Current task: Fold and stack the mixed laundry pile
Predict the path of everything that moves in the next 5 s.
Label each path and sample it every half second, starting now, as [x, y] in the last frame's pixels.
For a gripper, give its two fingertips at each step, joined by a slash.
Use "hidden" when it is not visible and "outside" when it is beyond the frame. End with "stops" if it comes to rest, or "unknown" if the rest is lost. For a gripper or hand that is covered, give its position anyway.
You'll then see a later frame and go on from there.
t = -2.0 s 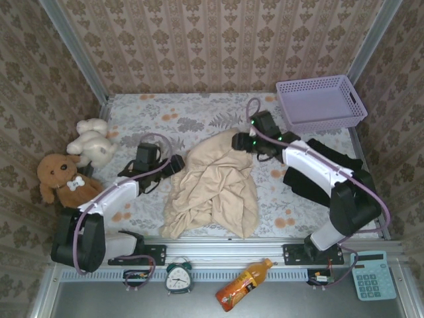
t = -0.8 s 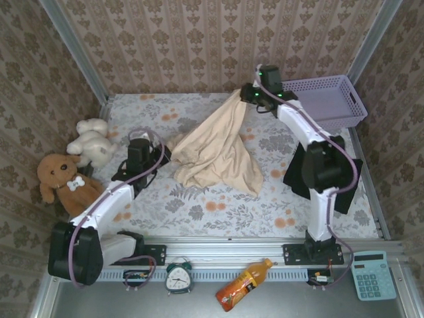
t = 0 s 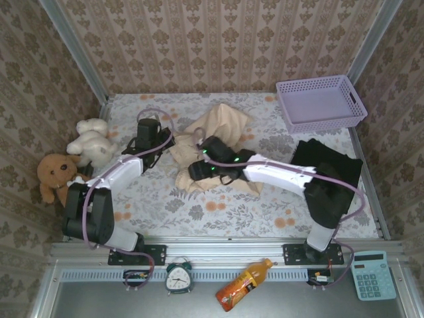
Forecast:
beige shorts: [216, 152] [213, 151] [206, 115] [200, 104] [198, 144] [190, 154] [192, 151] [198, 152] [219, 150] [227, 149] [221, 149]
robot's left gripper: [169, 135]/[169, 135] [160, 139]/[160, 138] [149, 90]/[149, 90] [132, 75]/[132, 75] [134, 77]/[135, 77] [183, 107]/[202, 102] [168, 139]/[187, 133] [147, 161]/[165, 150] [153, 157]/[170, 147] [188, 147]/[192, 145] [183, 135]/[187, 132]
robot's right gripper: [193, 171]/[208, 166] [194, 176]/[194, 176] [235, 88]/[235, 88] [251, 85]/[252, 85] [247, 105]/[247, 105] [266, 143]/[277, 151] [218, 134]/[229, 134] [224, 132]/[225, 132] [268, 115]/[276, 118] [254, 134]/[262, 135] [247, 161]/[256, 162]

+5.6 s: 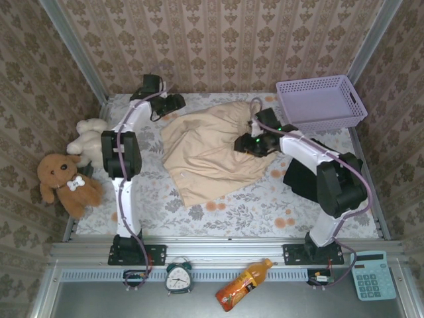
beige shorts: [214, 150] [212, 146] [208, 140] [202, 138] [202, 138] [202, 138] [202, 137] [205, 142] [210, 151] [214, 159] [212, 157]
robot's left gripper: [172, 110]/[183, 105] [183, 143]/[192, 138] [178, 121]/[188, 115] [162, 140]/[176, 134] [145, 165]/[159, 157] [150, 161]/[161, 155] [150, 165]/[151, 165] [145, 156]/[146, 155] [148, 168]/[160, 162] [181, 142]/[182, 142] [178, 157]/[181, 156]
robot's right gripper: [235, 150]/[245, 153] [256, 151]/[268, 151] [260, 156]/[263, 156] [244, 161]/[254, 161] [238, 153]/[248, 154] [234, 157]/[238, 158] [234, 157]/[236, 158] [245, 157]/[246, 157] [252, 172]/[259, 174] [257, 136]/[263, 139] [248, 115]/[249, 116]

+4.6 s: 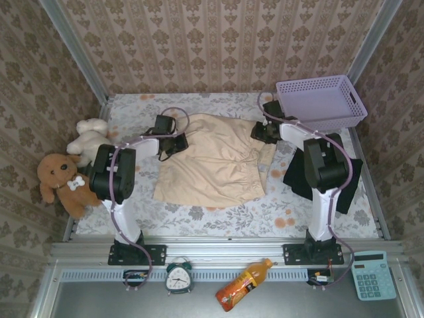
beige shorts: [215, 161] [211, 157] [210, 156] [210, 156] [207, 148] [204, 135] [208, 135] [213, 139] [218, 144] [219, 143] [225, 152]
robot's left gripper: [185, 145]/[185, 145] [174, 156]/[180, 154] [158, 121]/[172, 115] [164, 127]/[174, 123] [164, 118]/[164, 118] [148, 106]/[163, 98] [162, 128]/[173, 122] [171, 160]/[182, 155] [161, 169]/[175, 163] [166, 181]/[170, 179] [167, 179]/[168, 179]
robot's right gripper: [254, 135]/[260, 137] [247, 115]/[250, 117] [249, 116]/[257, 118] [249, 118]/[256, 120] [251, 117]/[251, 117] [258, 95]/[263, 102] [232, 127]/[239, 129] [249, 158]/[259, 160] [261, 166]/[275, 169] [263, 168]/[268, 170] [268, 182]/[268, 182]

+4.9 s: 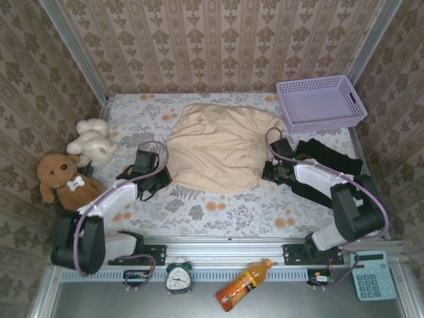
beige shorts: [222, 148] [226, 146] [228, 134] [229, 129] [222, 131] [210, 134] [208, 133] [209, 130] stops
robot's left gripper: [168, 179]/[169, 179] [163, 164]/[164, 164] [171, 89]/[180, 86] [177, 109]/[192, 104] [184, 150]/[197, 145] [179, 144]/[191, 138] [180, 123]/[191, 117] [185, 140]/[201, 139] [203, 160]/[215, 167] [206, 161]/[210, 164] [198, 159]/[199, 160]
robot's right gripper: [267, 176]/[267, 176] [267, 173]/[267, 173] [272, 109]/[277, 114] [273, 112]/[283, 119] [266, 135]/[273, 139] [224, 167]/[232, 170] [246, 145]/[257, 150] [237, 146]/[247, 151] [240, 142]/[243, 144] [238, 145]/[243, 148] [238, 143]/[238, 143]

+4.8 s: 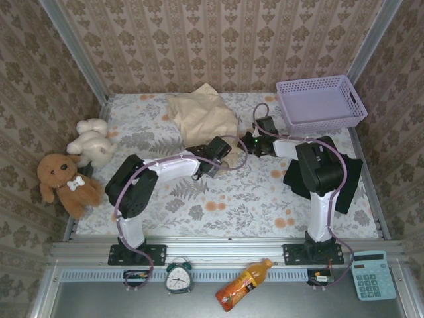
beige shorts: [208, 125] [204, 134] [201, 140] [199, 141] [197, 143] [194, 146] [193, 148] [194, 149] [195, 151] [198, 153] [201, 156]
robot's left gripper: [206, 161]/[207, 162] [185, 163]/[186, 163] [173, 172]/[187, 169] [170, 172]/[184, 172] [164, 171]/[165, 171] [164, 173]/[164, 172] [160, 183]/[165, 181] [159, 185]/[164, 184] [157, 187]/[161, 185] [148, 183]/[157, 179] [176, 172]/[177, 172]
robot's right gripper: [238, 146]/[238, 146] [225, 146]/[226, 146] [215, 163]/[215, 163] [208, 153]/[208, 154] [199, 165]/[201, 167] [204, 174]/[211, 178] [196, 173]/[206, 178] [197, 173]/[198, 173] [194, 191]/[195, 191] [205, 184]/[215, 187] [226, 137]/[233, 139]

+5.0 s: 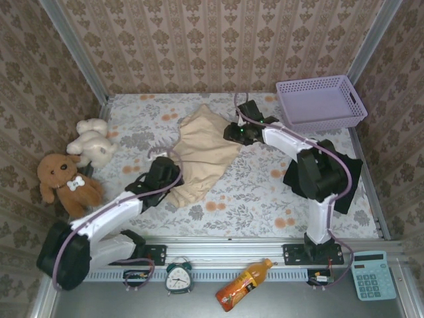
beige shorts: [201, 156] [205, 162] [210, 168] [214, 171] [216, 167] [218, 163] [214, 163] [211, 162] [206, 158] [207, 158] [207, 153]
robot's left gripper: [177, 172]/[178, 172] [173, 188]/[173, 188] [170, 174]/[174, 173] [169, 166]/[177, 165] [164, 176]/[171, 174] [166, 172]/[173, 170] [163, 171]/[179, 168] [161, 153]/[175, 150] [157, 150]/[170, 146] [167, 153]/[183, 150] [165, 165]/[180, 161]
robot's right gripper: [226, 137]/[233, 139] [227, 136]/[233, 139] [240, 173]/[247, 175] [252, 140]/[262, 142] [253, 144]/[259, 145] [264, 124]/[264, 125] [260, 136]/[268, 142] [247, 148]/[254, 151] [258, 151]/[264, 154] [247, 159]/[255, 162] [247, 146]/[248, 146]

